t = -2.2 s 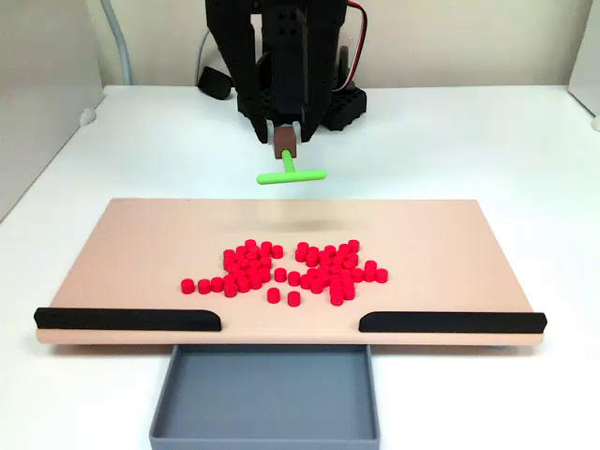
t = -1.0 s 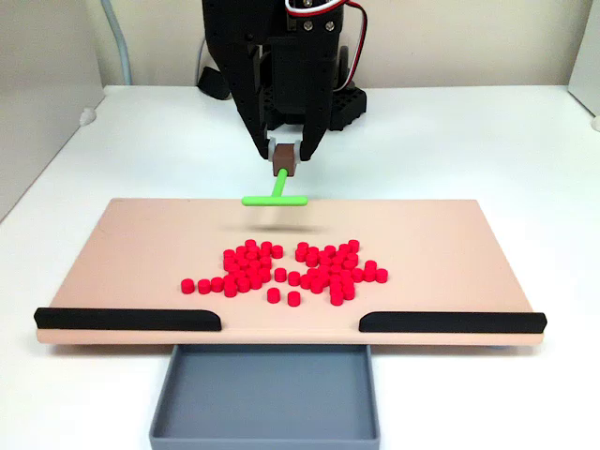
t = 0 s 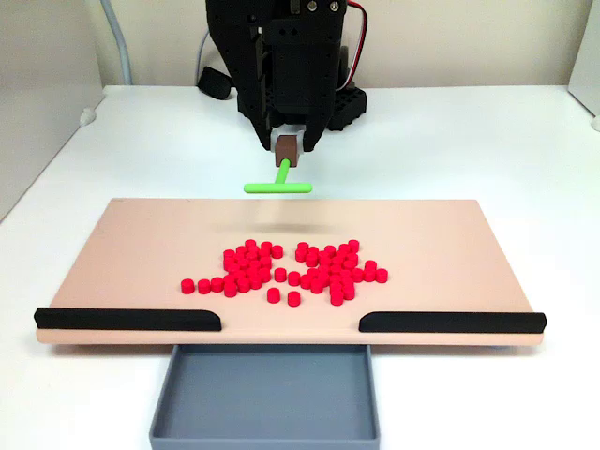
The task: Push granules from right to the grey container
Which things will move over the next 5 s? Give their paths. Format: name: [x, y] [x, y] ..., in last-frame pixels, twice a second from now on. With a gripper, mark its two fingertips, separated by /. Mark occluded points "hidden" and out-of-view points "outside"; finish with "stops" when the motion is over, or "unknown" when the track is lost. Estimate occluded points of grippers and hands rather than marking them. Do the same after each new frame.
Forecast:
green T-shaped pusher with brown handle: [283, 167] [279, 167] [242, 163] [198, 185] [153, 207] [125, 225] [121, 237] [116, 248] [134, 262] [134, 267] [146, 270]
gripper: [275, 146]/[286, 146] [268, 146]/[280, 146] [215, 143]/[225, 142] [146, 164]/[155, 159] [99, 220]/[107, 215] [80, 221]/[88, 216] [82, 226]/[90, 220] [70, 244]/[78, 237] [88, 257]/[96, 251] [87, 265]/[96, 257] [99, 268]/[107, 261]

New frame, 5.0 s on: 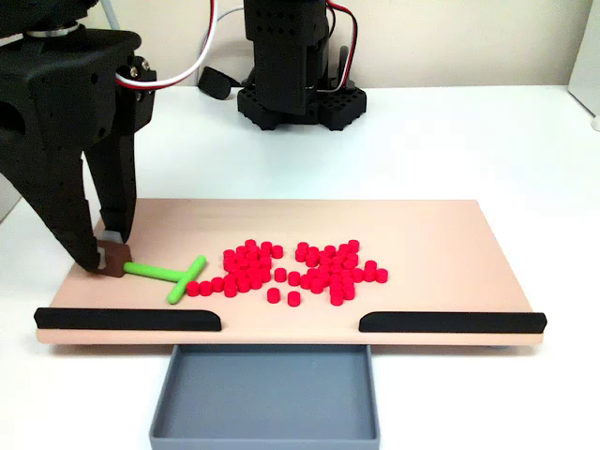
green T-shaped pusher with brown handle: [146, 270] [155, 271] [163, 273] [172, 274] [181, 276] [182, 276] [182, 276] [187, 278] [187, 283] [193, 285] [202, 289]
red cylindrical granule: [192, 289] [200, 294] [207, 297] [214, 302] [222, 307] [223, 308] [224, 309] [228, 310] [231, 312] [237, 314] [244, 317]
red cylindrical granule: [205, 288] [211, 291] [217, 292] [223, 295] [228, 299] [229, 300] [229, 300] [234, 301] [236, 303] [243, 305] [251, 309]
red cylindrical granule: [217, 284] [217, 284] [217, 284] [224, 287] [232, 291] [232, 292] [233, 292] [238, 293] [241, 293] [247, 296] [256, 301]
red cylindrical granule: [231, 290] [231, 290] [231, 290] [236, 292] [243, 294] [244, 295] [244, 295] [250, 296] [252, 297] [260, 300] [269, 302]
gripper: [99, 268]/[107, 261] [109, 269]/[115, 262] [116, 271]/[122, 264] [123, 273]/[130, 266] [132, 275]/[138, 268] [134, 276]/[141, 267] [134, 276]/[141, 268] [138, 278]/[145, 270] [136, 282]/[143, 274] [145, 284]/[153, 275] [153, 283]/[161, 276]

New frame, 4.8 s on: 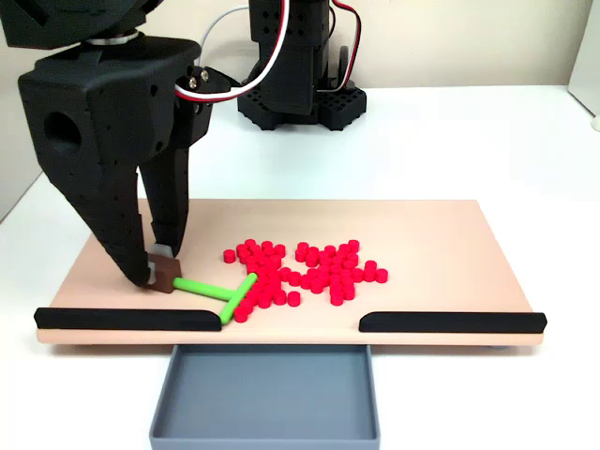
green T-shaped pusher with brown handle: [197, 287] [207, 292] [213, 298] [218, 302] [231, 307] [235, 308] [239, 309] [248, 284] [267, 218] [285, 153] [295, 127]
red cylindrical granule: [241, 315] [248, 321] [255, 326] [252, 435] stops
red cylindrical granule: [247, 307] [256, 312] [264, 317] [271, 322] [263, 422] stops
red cylindrical granule: [251, 298] [262, 304] [271, 308] [280, 314] [292, 323] [278, 341] [264, 359] [255, 369] stops
red cylindrical granule: [264, 301] [275, 305] [284, 309] [293, 312] [300, 312] stops
red cylindrical granule: [279, 297] [286, 299] [292, 300] [300, 299] stops
red cylindrical granule: [293, 298] [300, 299] [306, 299] [312, 298] stops
gripper: [148, 282]/[155, 275] [154, 284]/[163, 277] [164, 287]/[173, 281] [172, 288]/[182, 282] [186, 290]/[197, 284] [185, 289]/[198, 284] [200, 290]/[211, 285] [197, 260]/[211, 256] [249, 159]/[261, 159] [280, 108]/[291, 108] [288, 104]/[298, 104]

